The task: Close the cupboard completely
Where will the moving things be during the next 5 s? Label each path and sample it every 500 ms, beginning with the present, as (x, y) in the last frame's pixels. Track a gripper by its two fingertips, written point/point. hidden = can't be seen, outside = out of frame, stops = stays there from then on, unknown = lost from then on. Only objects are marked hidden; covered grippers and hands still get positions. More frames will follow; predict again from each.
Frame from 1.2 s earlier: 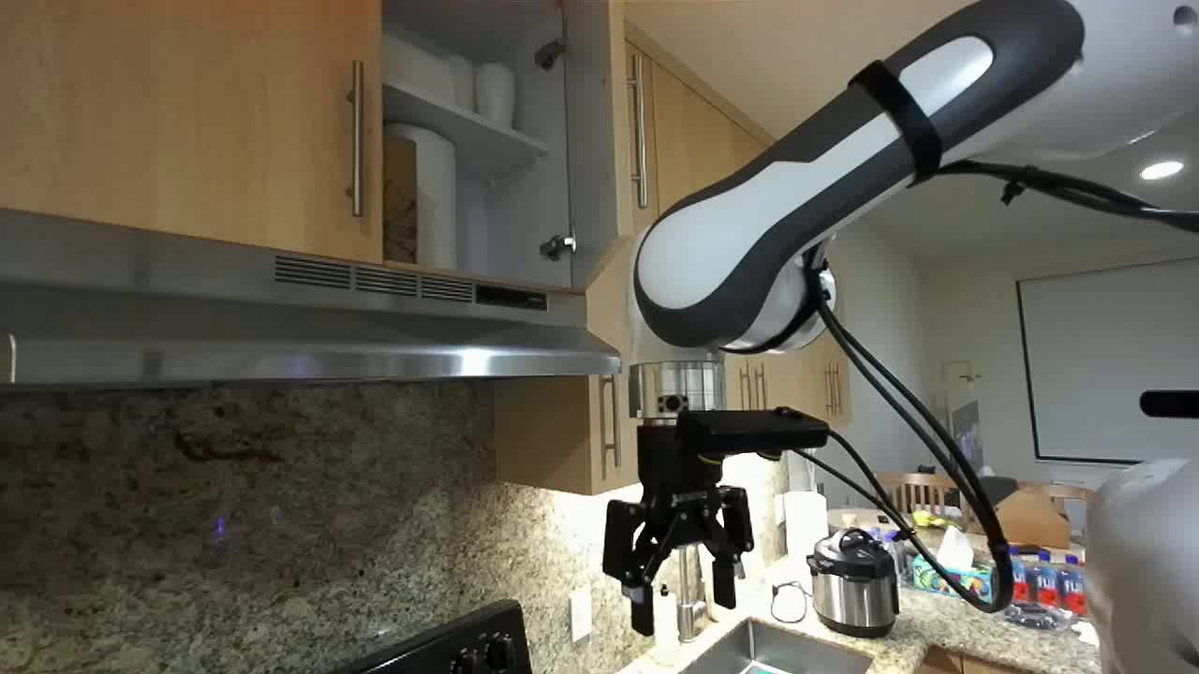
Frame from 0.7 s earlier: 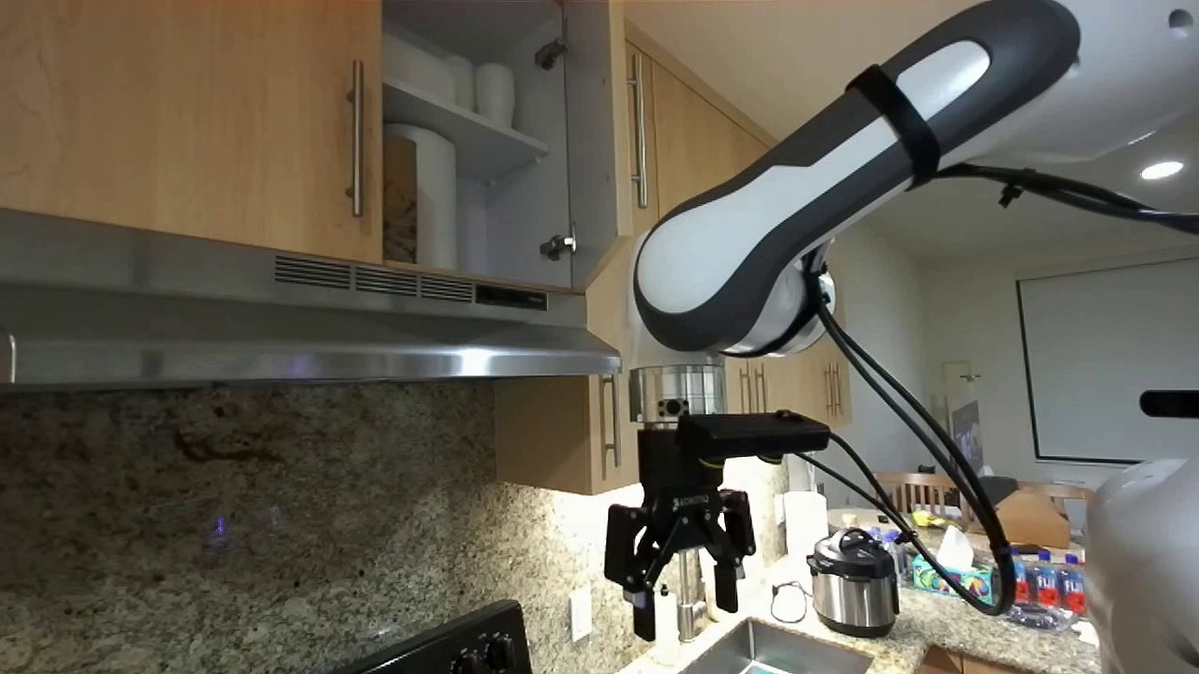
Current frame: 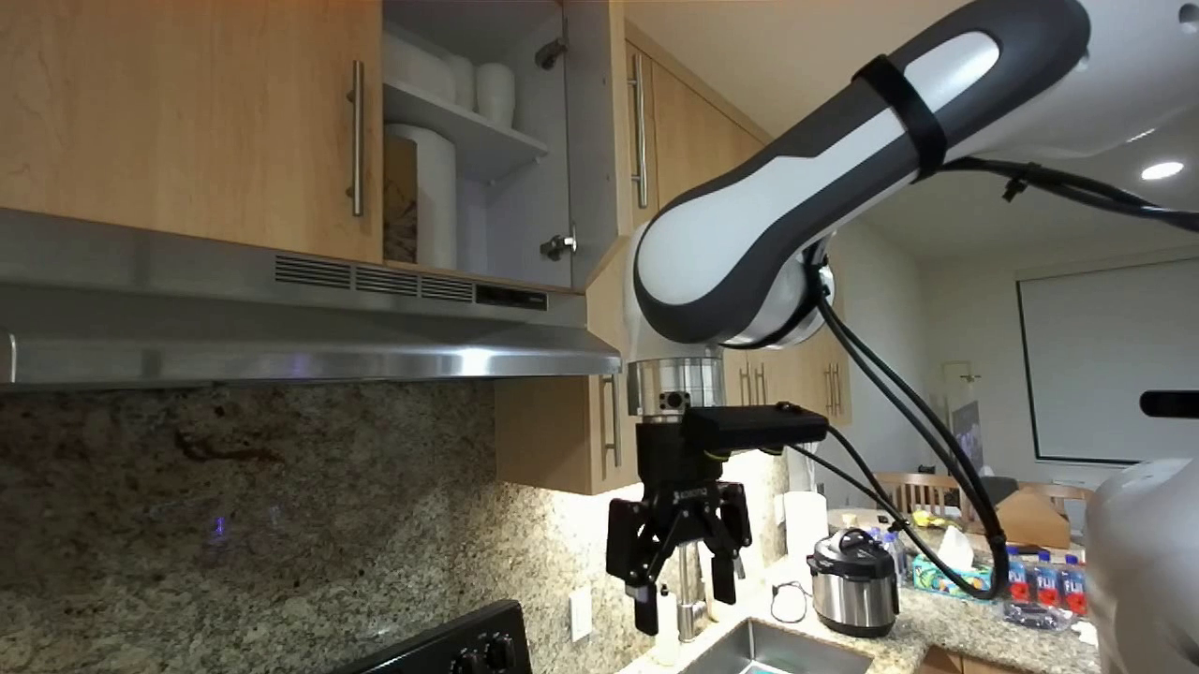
gripper: (724, 601)/(652, 629) (710, 574)/(647, 613) (684, 519)/(624, 558) (676, 445)/(615, 471) (716, 353)/(670, 366) (708, 275)/(676, 281) (728, 218)/(682, 215) (713, 211)/(661, 198) (674, 192)/(621, 172) (665, 192)/(611, 170) (661, 191)/(606, 169)

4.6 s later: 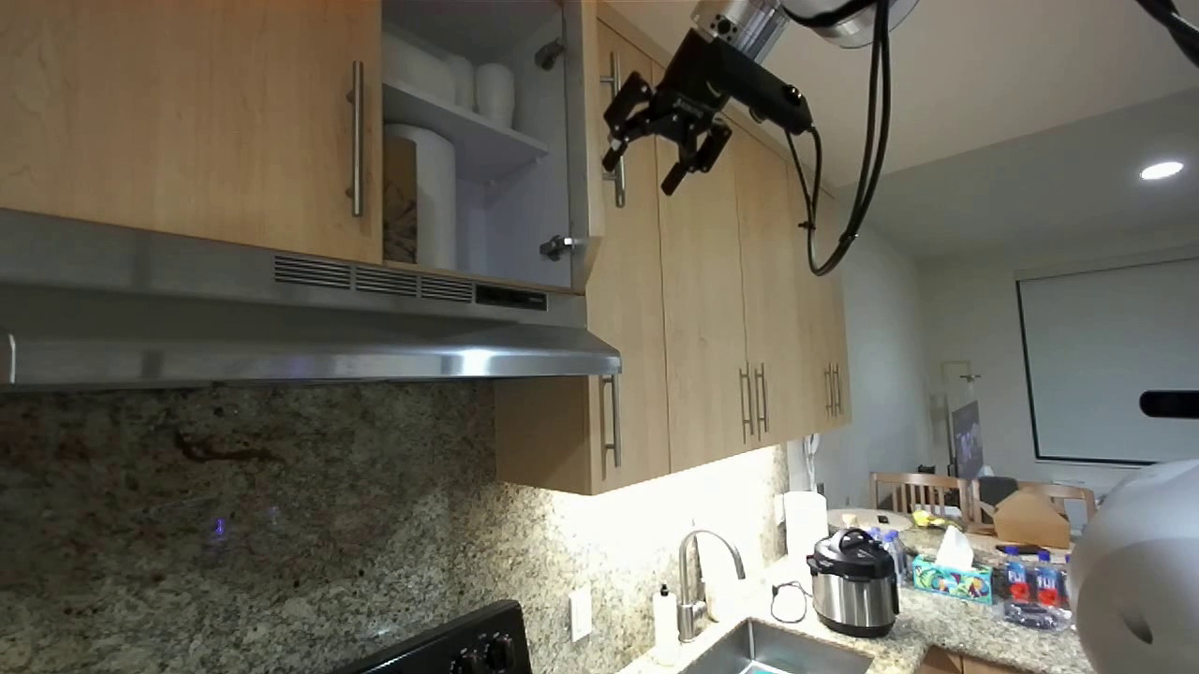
wooden cupboard door with metal handle: (586, 131) (586, 131) (584, 130) (581, 129) (563, 130) (543, 130) (525, 131) (515, 132) (505, 133) (497, 135) (489, 136)
gripper: (663, 191)/(609, 169) (661, 191)/(607, 170) (662, 195)/(608, 175) (655, 200)/(600, 182) (616, 200)/(561, 182) (571, 198)/(518, 181) (542, 199)/(489, 182) (532, 210)/(480, 195) (524, 215)/(472, 201) (508, 231)/(456, 219) (508, 230)/(456, 218)

